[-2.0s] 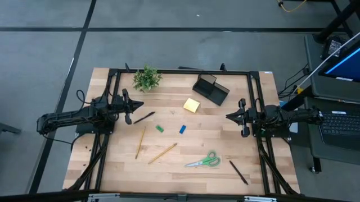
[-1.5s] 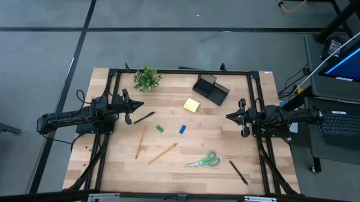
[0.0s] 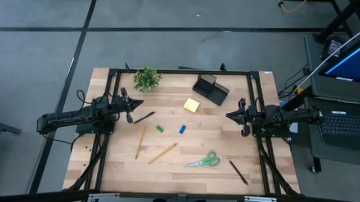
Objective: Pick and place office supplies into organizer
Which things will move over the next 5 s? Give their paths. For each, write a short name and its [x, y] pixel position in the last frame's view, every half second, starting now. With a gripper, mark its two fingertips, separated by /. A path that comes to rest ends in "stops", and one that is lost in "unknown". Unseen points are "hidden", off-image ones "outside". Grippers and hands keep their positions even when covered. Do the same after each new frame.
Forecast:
robot's right gripper: [227, 116]/[227, 115] [228, 113]/[228, 113] [222, 113]/[222, 113] [203, 118]/[203, 117] [193, 119]/[193, 119] [190, 120]/[190, 117] [188, 118]/[189, 111] [190, 114]/[191, 108] [190, 112]/[191, 106] [191, 112]/[192, 106] [192, 109]/[194, 103]

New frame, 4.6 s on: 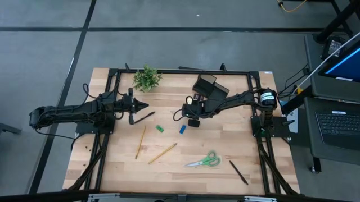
robot's right gripper: [191, 112]/[192, 106] [193, 108]/[194, 103] [194, 105]/[194, 104] [194, 105]/[194, 104] [195, 101]/[195, 101] [205, 101]/[205, 101] [213, 99]/[214, 98] [220, 98]/[220, 97] [219, 93]/[219, 93] stops

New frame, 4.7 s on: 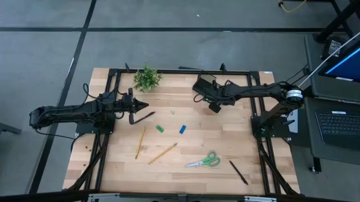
robot's right gripper: [220, 95]/[221, 95] [221, 94]/[222, 93] [218, 98]/[219, 96] [215, 99]/[216, 99] [211, 104]/[211, 104] [212, 104]/[212, 104] [214, 100]/[214, 100] [211, 100]/[211, 100] [212, 93]/[212, 93] [204, 106]/[204, 106] [202, 107]/[202, 107]

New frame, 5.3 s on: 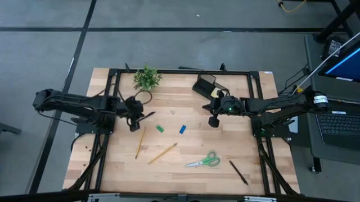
black pen: [145, 117] [145, 117] [145, 117] [145, 117] [146, 117] [153, 114] [160, 112] [166, 109] [170, 105] stops
robot's left gripper: [144, 116]/[144, 117] [142, 119]/[142, 120] [141, 118]/[142, 122] [139, 118]/[140, 123] [139, 121]/[140, 124] [140, 121]/[141, 121] [154, 112]/[154, 112] [166, 108]/[166, 109] [171, 106]/[171, 107] stops
robot's right gripper: [202, 108]/[202, 107] [203, 108]/[203, 108] [204, 109]/[204, 109] [204, 109]/[204, 109] [204, 109]/[204, 109] [204, 109]/[204, 109] [201, 109]/[201, 109] [196, 107]/[196, 107] [184, 106]/[184, 102] [173, 105]/[173, 100] [171, 105]/[172, 100]

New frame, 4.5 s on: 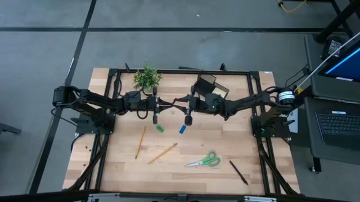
black pen: [172, 105] [172, 104] [172, 104] [173, 104] [173, 104] [178, 98] [185, 92] [194, 85] [202, 79] [207, 76] [211, 74]
robot's left gripper: [173, 105]/[173, 106] [173, 105]/[173, 106] [173, 105]/[173, 106] [173, 104]/[173, 108] [171, 101]/[172, 106] [165, 100]/[165, 105] [161, 102]/[161, 107] stops
robot's right gripper: [173, 105]/[173, 100] [171, 105]/[172, 100] [171, 103]/[172, 102] [172, 103]/[172, 102] [172, 103]/[172, 102] [176, 102]/[176, 101] [183, 93]/[183, 92] [191, 84]/[192, 83] [205, 79]/[206, 78] [212, 72]/[213, 71] [209, 71]/[210, 71]

